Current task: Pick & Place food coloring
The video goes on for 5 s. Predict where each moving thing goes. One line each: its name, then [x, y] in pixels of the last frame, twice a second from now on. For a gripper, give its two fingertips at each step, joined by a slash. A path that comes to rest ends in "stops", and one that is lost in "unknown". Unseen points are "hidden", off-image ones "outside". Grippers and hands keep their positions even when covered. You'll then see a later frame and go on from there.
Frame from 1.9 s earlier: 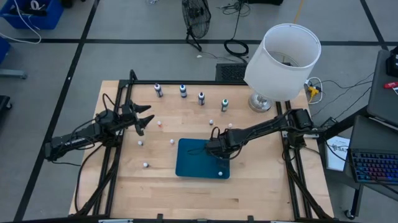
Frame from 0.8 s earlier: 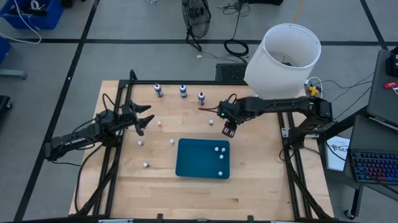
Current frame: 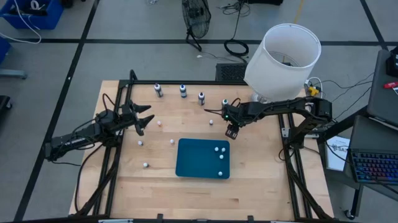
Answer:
robot's right gripper: [230, 128]/[233, 122] [228, 128]/[231, 122] [227, 128]/[230, 122] [227, 128]/[230, 122] [227, 127]/[230, 122] [228, 124]/[229, 123] [228, 124]/[228, 123] [223, 129]/[224, 128] [211, 164]/[211, 162] [213, 168]/[213, 166] [214, 171]/[214, 166]

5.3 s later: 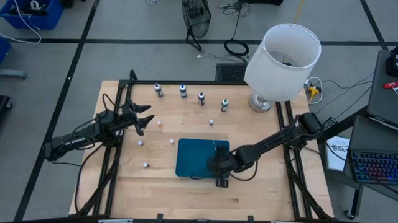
small white-capped food coloring bottle: [211, 123] [211, 123] [211, 123] hidden hidden hidden [134, 96] stops
robot's right gripper: [213, 171]/[213, 164] [210, 139]/[211, 131] [212, 120]/[215, 112] [210, 127]/[212, 120] [210, 126]/[212, 119] [211, 122]/[211, 122] [208, 122]/[208, 122] [217, 105]/[220, 100] [221, 107]/[227, 99] [221, 107]/[226, 101] [222, 107]/[224, 103]

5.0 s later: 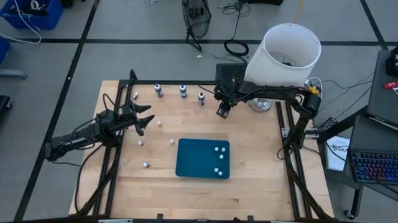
robot's left gripper: [152, 106]/[155, 115] [152, 106]/[155, 115] [152, 106]/[155, 115] [152, 106]/[155, 115] [152, 106]/[155, 115] [152, 106]/[155, 115] [151, 104]/[154, 113] [151, 106]/[154, 114] [148, 104]/[153, 109] [136, 97]/[146, 101] [134, 98]/[143, 102]
robot's right gripper: [222, 107]/[224, 103] [214, 126]/[215, 120] [209, 148]/[209, 143] [208, 146]/[208, 141] [206, 151]/[207, 139] [229, 147]/[230, 135] [244, 135]/[247, 124] [251, 135]/[251, 124] stops

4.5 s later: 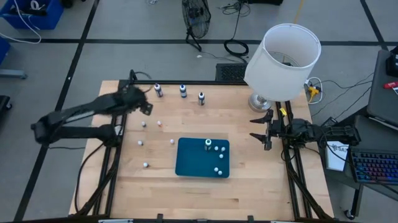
robot's left gripper: [136, 97]/[146, 101] [134, 98]/[143, 102] [135, 97]/[144, 99] [134, 91]/[134, 91] [140, 89]/[140, 89] [139, 89]/[139, 89] [155, 86]/[156, 87] [154, 87]/[161, 93] [154, 87]/[161, 94] [155, 84]/[162, 90] [157, 87]/[161, 90]

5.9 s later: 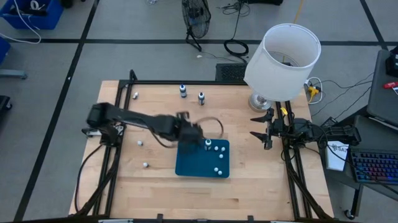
robot's left gripper: [191, 130]/[191, 136] [200, 140]/[200, 145] [202, 139]/[201, 148] [186, 120]/[189, 133] [141, 94]/[149, 100] [131, 92]/[134, 93] [133, 95]/[133, 95] [132, 96]/[132, 96] [138, 99]/[138, 99] [130, 93]/[130, 93] [131, 95]/[131, 95]

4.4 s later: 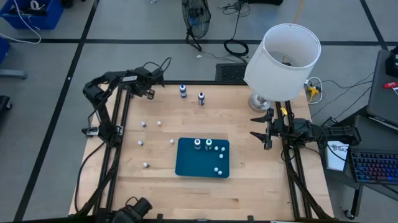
robot's left gripper: [132, 93]/[132, 93] [131, 94]/[131, 94] [128, 98]/[128, 98] [128, 92]/[129, 92] [131, 90]/[131, 90] [129, 95]/[129, 95] [128, 95]/[128, 95] [132, 95]/[132, 95] [136, 95]/[137, 95] [130, 101]/[137, 104] [130, 100]/[131, 100]

